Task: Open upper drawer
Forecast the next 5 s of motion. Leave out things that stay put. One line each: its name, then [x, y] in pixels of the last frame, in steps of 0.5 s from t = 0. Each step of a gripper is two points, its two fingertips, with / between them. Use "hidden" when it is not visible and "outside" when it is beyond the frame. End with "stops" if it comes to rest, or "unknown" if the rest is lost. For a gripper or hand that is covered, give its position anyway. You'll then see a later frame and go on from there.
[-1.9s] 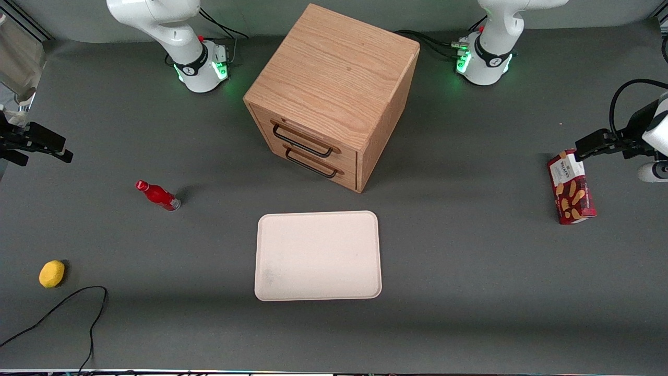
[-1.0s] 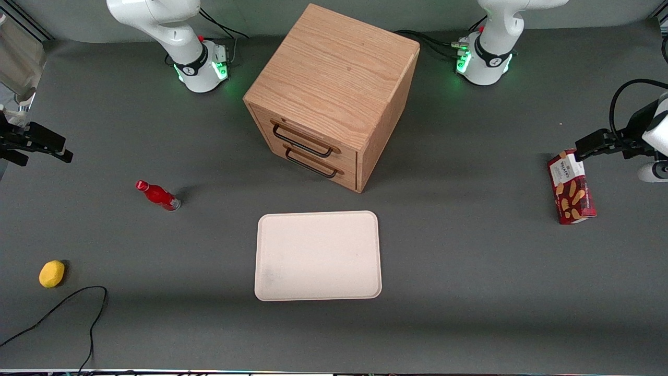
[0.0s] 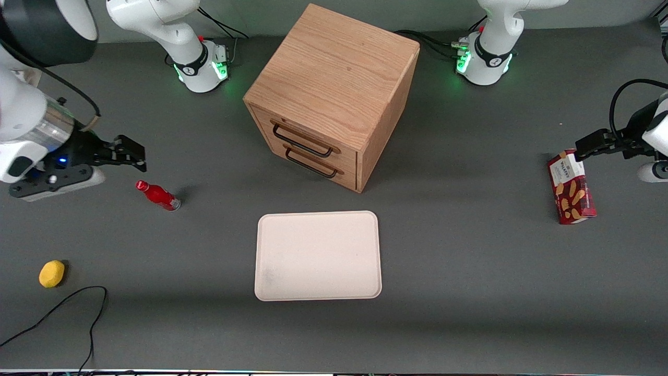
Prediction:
gripper: [103, 180]/[144, 169] [151, 185]/[189, 166] [206, 175]/[238, 149] [236, 172]/[263, 144] [252, 167]/[276, 138] [260, 163]/[282, 133] [268, 159]/[287, 128] [270, 158]/[289, 126] [272, 164]/[291, 134] [282, 165]/[299, 135] [283, 168]/[300, 139]

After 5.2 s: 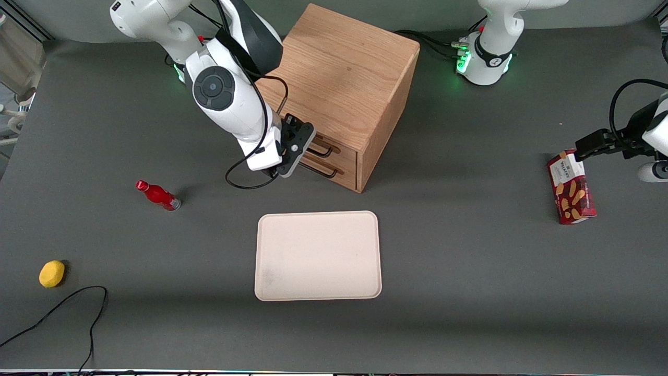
upper wooden drawer with black handle: [324, 106] [324, 106] [324, 106] [324, 106] [323, 107] [320, 111] [318, 115] [312, 125] [309, 131] [307, 135] [305, 138]
gripper: [283, 169]/[300, 140] [282, 173]/[300, 145] [283, 175]/[300, 147] [284, 178]/[300, 149] [285, 179]/[300, 150] [279, 185]/[295, 157] [275, 189]/[292, 161] [268, 198]/[286, 171] [262, 207]/[281, 179] [260, 208]/[279, 181] [256, 209]/[275, 181]

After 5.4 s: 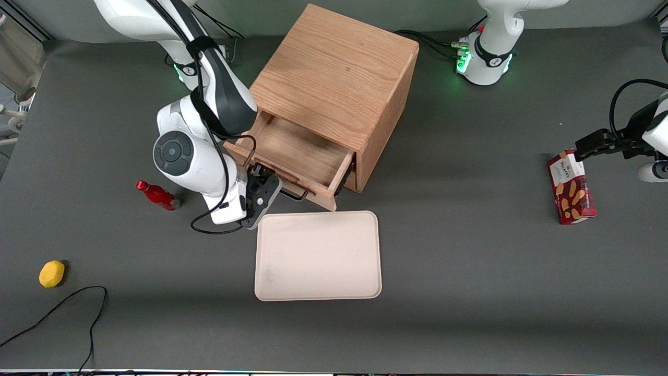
upper wooden drawer with black handle: [304, 141] [300, 148] [296, 154] [293, 160] [290, 166] [287, 171] [285, 176] stops
gripper: [253, 214]/[271, 186] [250, 222]/[269, 194] [248, 230]/[267, 202] [243, 239]/[263, 210] [239, 245]/[260, 217] [235, 253]/[255, 224] [230, 257]/[251, 229] [227, 260]/[248, 231] [226, 257]/[248, 228] [206, 248]/[229, 217] [183, 226]/[209, 194]

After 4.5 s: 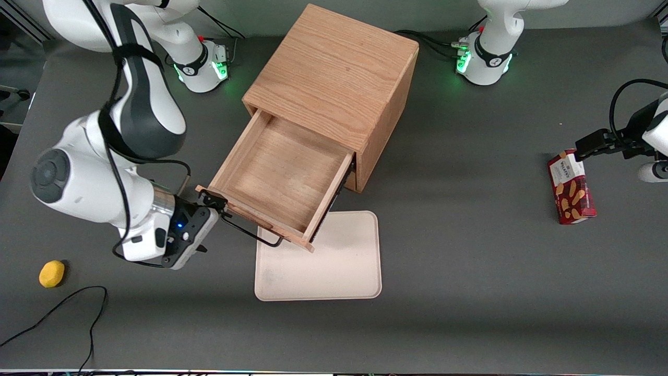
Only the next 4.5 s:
gripper: [205, 248]/[229, 216] [181, 225]/[208, 193] [149, 197]/[181, 168] [107, 171]/[146, 155] [46, 162]/[85, 154] [38, 159]/[77, 153] [47, 163]/[85, 158] [42, 166]/[81, 161] [38, 166]/[79, 161] [36, 166]/[78, 161]

